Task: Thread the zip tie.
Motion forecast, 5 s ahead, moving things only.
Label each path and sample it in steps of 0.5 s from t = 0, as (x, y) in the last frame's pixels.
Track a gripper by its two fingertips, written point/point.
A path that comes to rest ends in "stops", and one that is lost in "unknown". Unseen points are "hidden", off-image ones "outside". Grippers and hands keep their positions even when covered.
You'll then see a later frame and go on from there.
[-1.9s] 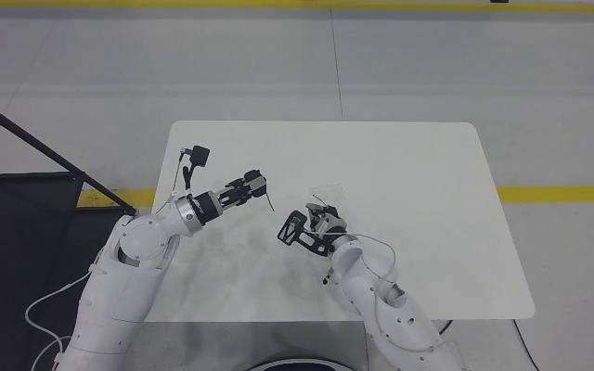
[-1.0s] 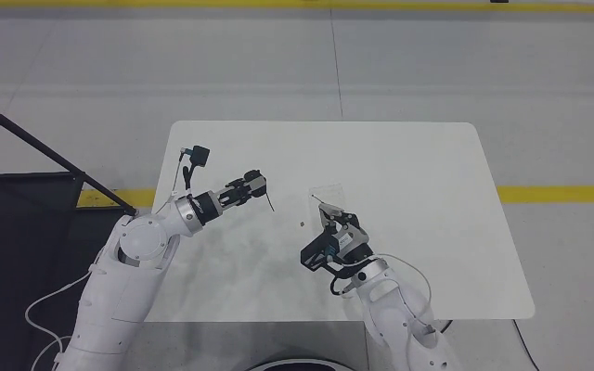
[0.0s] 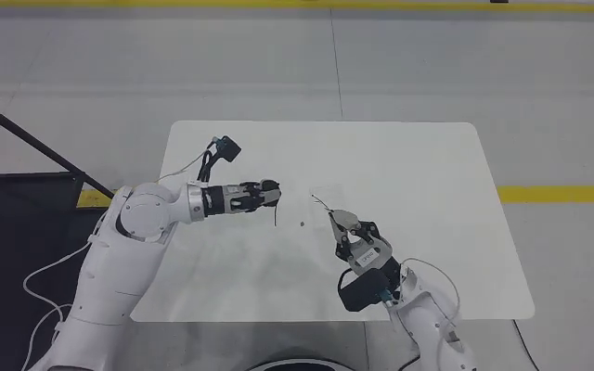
black zip tie: (277, 207) (277, 206) (277, 208) (277, 210) (277, 212) (278, 215) (283, 220) (287, 221) stops
black zip tie: (328, 210) (329, 209) (329, 208) (329, 208) (328, 209) (317, 217) (301, 222) (303, 220) (302, 217) stops
robot's left gripper: (282, 191)/(282, 192) (282, 191)/(282, 191) (283, 198)/(283, 198) (283, 198)/(283, 198) (283, 198)/(283, 198) (284, 202)/(284, 202) (292, 207)/(292, 208) stops
robot's right gripper: (329, 212)/(329, 212) (330, 212)/(331, 212) (330, 211)/(330, 210) (330, 212)/(331, 211) (330, 211)/(331, 211) (315, 225)/(315, 224) (299, 228)/(299, 228) (299, 223)/(300, 222) stops

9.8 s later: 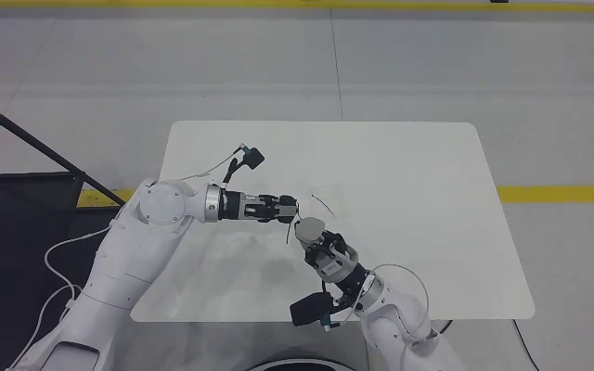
black zip tie: (299, 217) (298, 217) (296, 218) (293, 220) (290, 224) (294, 218) (302, 214) (310, 205) (308, 206) (298, 215) (294, 219)
robot's right gripper: (295, 223)/(295, 223) (296, 224)/(296, 223) (293, 224)/(293, 224) (284, 234)/(285, 234) (284, 234)/(285, 234) (292, 223)/(293, 223) (302, 214)/(303, 214) (315, 204)/(316, 204) (301, 213)/(301, 213) (292, 224)/(292, 224) (287, 232)/(287, 232)

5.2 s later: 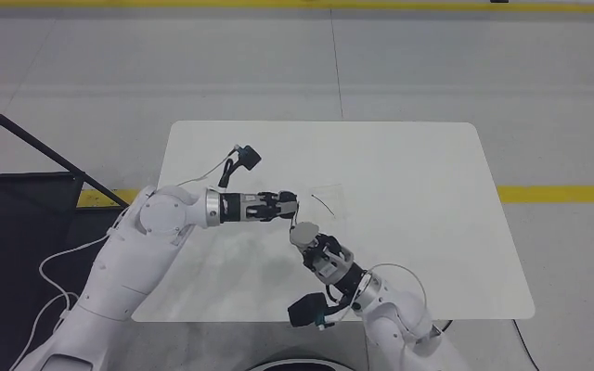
robot's right gripper: (290, 229)/(291, 228) (296, 227)/(296, 227) (296, 224)/(296, 224) (296, 224)/(296, 224) (297, 224)/(297, 223) (296, 223)/(296, 223) (289, 230)/(289, 230) (282, 235)/(282, 235) (287, 229)/(287, 228) (299, 218)/(299, 218) (304, 210)/(305, 210)

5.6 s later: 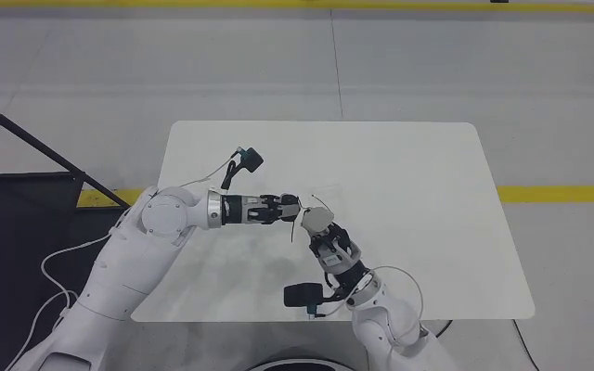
black zip tie: (294, 221) (294, 222) (295, 222) (295, 220) (296, 219) (296, 220) (296, 220) (296, 220) (294, 213) (291, 207) (288, 202)
black zip tie: (303, 209) (304, 206) (304, 205) (304, 206) (304, 207) (305, 206) (305, 207) (301, 210) (297, 205) (294, 200) (290, 195)
robot's left gripper: (301, 207)/(301, 207) (302, 210)/(302, 210) (302, 205)/(303, 206) (302, 205)/(302, 205) (302, 205)/(302, 205) (302, 207)/(303, 208) (303, 207)/(303, 208) (303, 209)/(303, 209) (301, 204)/(301, 204) (298, 194)/(298, 195) (291, 185)/(291, 186)
robot's right gripper: (305, 211)/(305, 210) (300, 211)/(301, 211) (306, 208)/(306, 207) (302, 209)/(302, 209) (309, 205)/(309, 204) (314, 201)/(314, 200) (310, 202)/(311, 202) (306, 203)/(306, 203) (303, 203)/(311, 200) (287, 222)/(335, 200) (303, 246)/(349, 191)

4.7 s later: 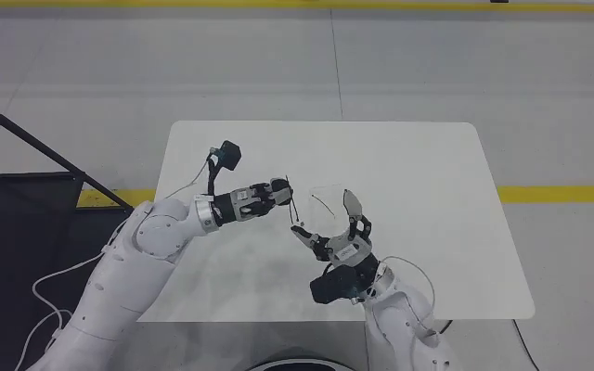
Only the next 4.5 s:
black zip tie: (290, 205) (287, 200) (290, 192) (293, 193) (295, 198) (296, 201) (299, 202) (304, 201) (309, 200) (314, 199)
black zip tie: (292, 198) (288, 192) (290, 181) (293, 184) (295, 188) (297, 192) (298, 193) (303, 191) (310, 189) (317, 186)
robot's left gripper: (293, 189)/(293, 189) (290, 183)/(290, 183) (290, 173)/(290, 174) (293, 175)/(293, 175) (295, 179)/(295, 180) (298, 183)/(298, 183) (298, 184)/(299, 184) (294, 180)/(303, 191) (285, 184)/(293, 195) (267, 188)/(286, 223)
robot's right gripper: (291, 230)/(350, 191) (303, 245)/(350, 190) (294, 255)/(340, 205) (286, 246)/(325, 200) (289, 218)/(309, 198) (292, 212)/(302, 202) (299, 207)/(299, 206) (309, 203)/(310, 202) (323, 199)/(323, 199) (328, 209)/(328, 209)

